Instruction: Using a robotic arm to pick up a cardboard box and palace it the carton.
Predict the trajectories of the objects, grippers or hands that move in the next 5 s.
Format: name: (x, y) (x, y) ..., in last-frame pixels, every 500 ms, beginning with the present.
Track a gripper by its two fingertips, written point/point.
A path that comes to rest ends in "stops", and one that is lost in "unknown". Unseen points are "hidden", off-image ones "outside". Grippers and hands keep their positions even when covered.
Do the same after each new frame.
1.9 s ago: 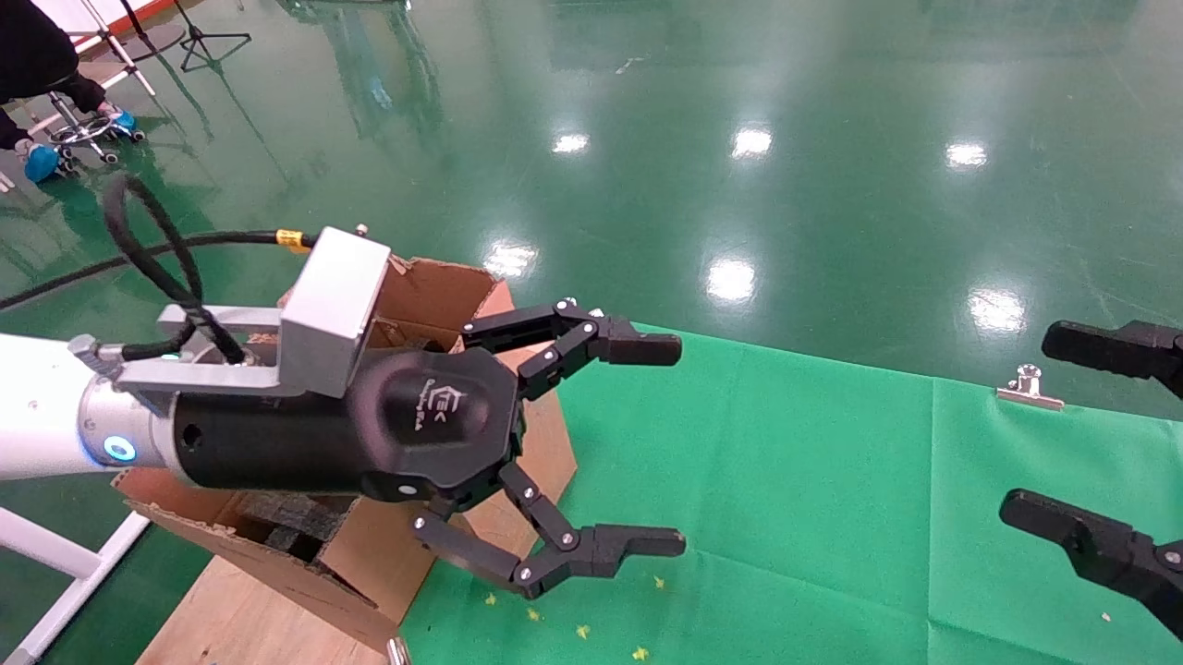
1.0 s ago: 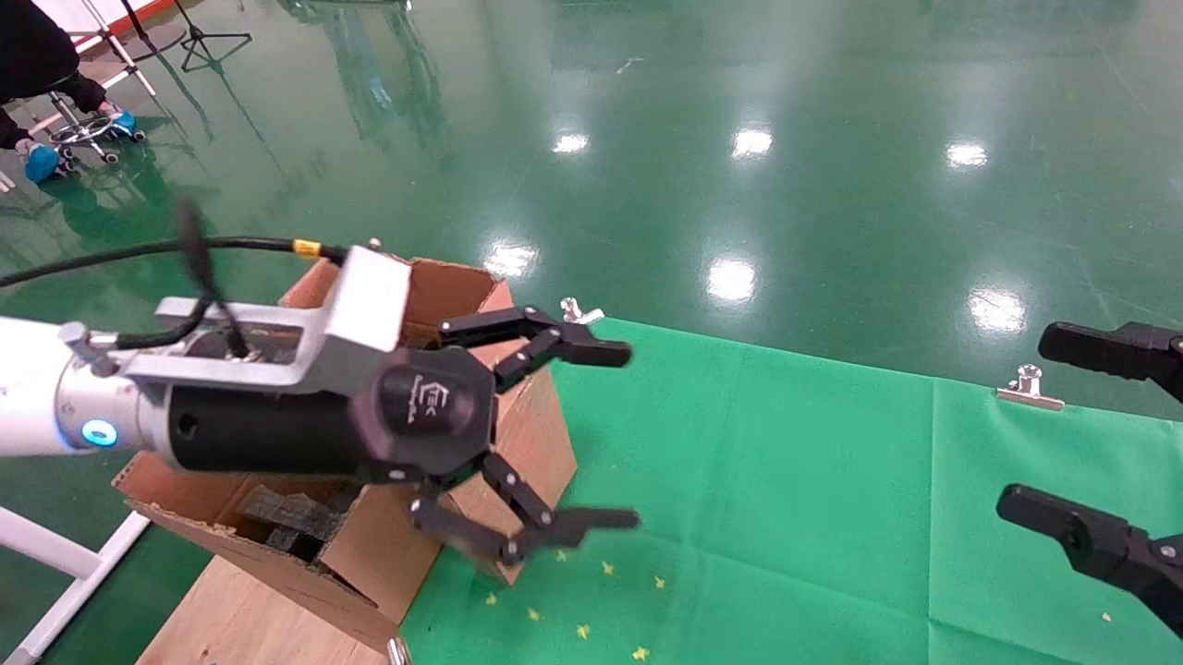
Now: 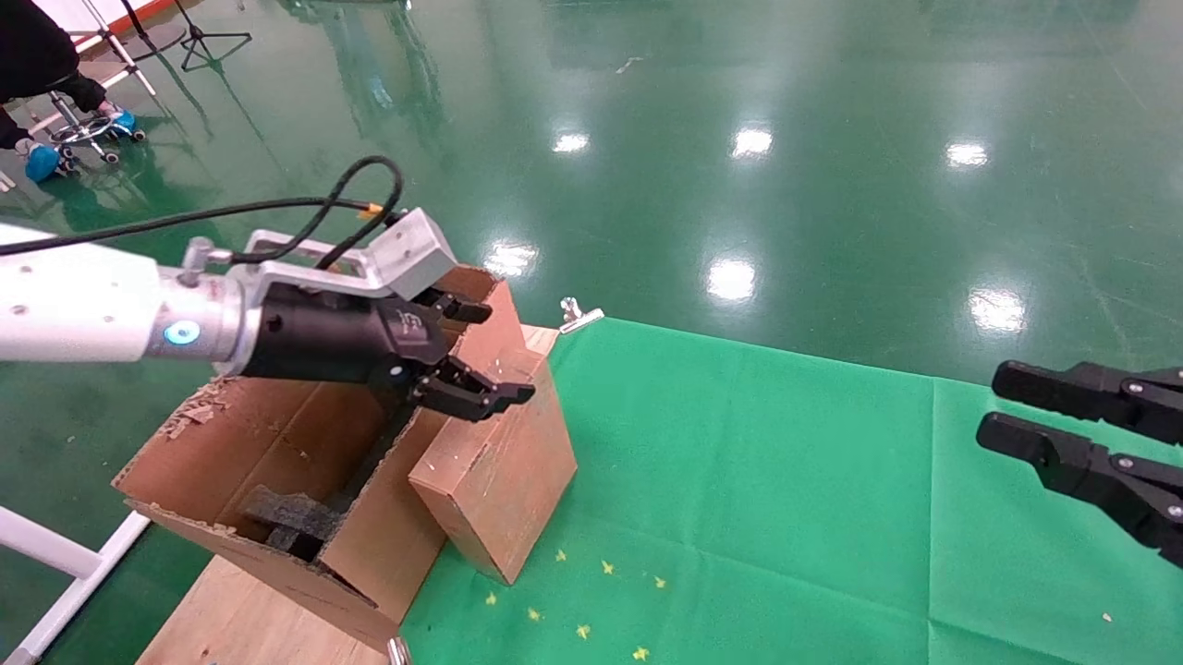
small brown cardboard box: (494, 464) (494, 464) (494, 464) (491, 462) (488, 463) (462, 322) (340, 272) (266, 343) (268, 392) (283, 411) (298, 430)
robot's left gripper: (530, 384)/(503, 314) (516, 431)/(481, 376) (517, 450)/(479, 399) (517, 447)/(480, 399) (516, 438)/(488, 403) (487, 303)/(471, 288) (328, 207)/(312, 196) (263, 300)/(248, 290) (272, 350)/(259, 342) (289, 388)/(277, 382) (295, 395)/(281, 388)

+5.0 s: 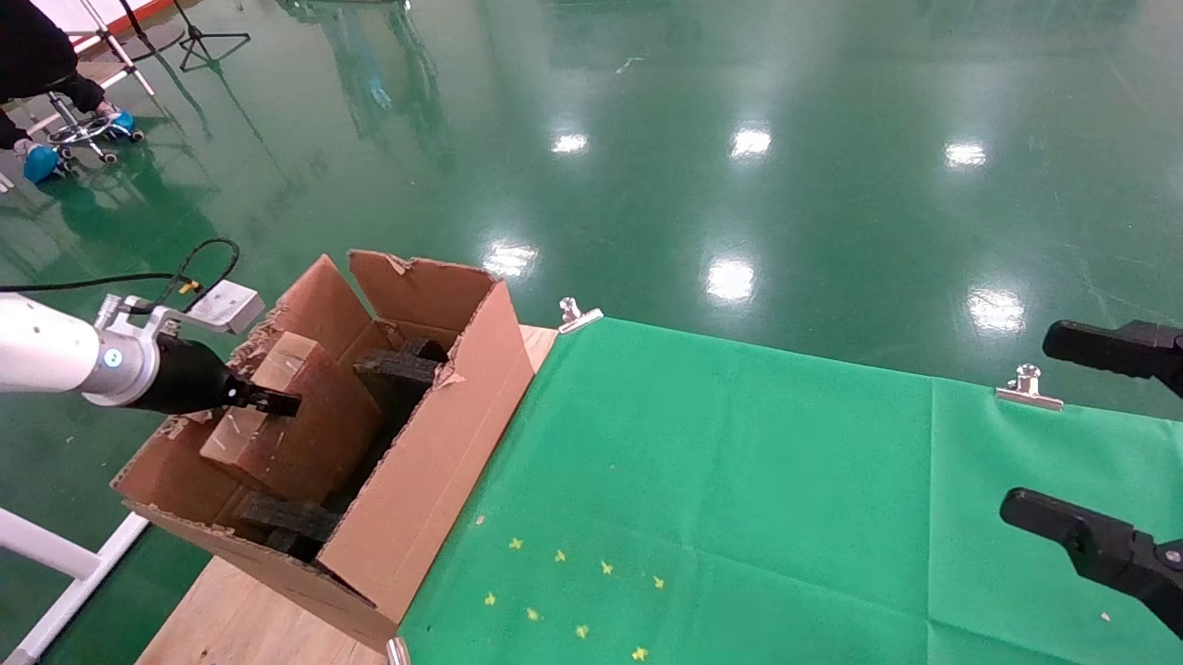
small brown cardboard box: (298, 430) (345, 477) (364, 495) stops
robot's left gripper: (295, 395)/(281, 388) (305, 376)/(279, 362) (317, 304)/(273, 279) (341, 306)/(293, 275) (445, 318)/(408, 275) (548, 356)/(522, 290) (628, 433)/(616, 323) (662, 542)/(667, 368) (662, 541)/(666, 367) (661, 532)/(664, 364) (661, 530)/(663, 363)

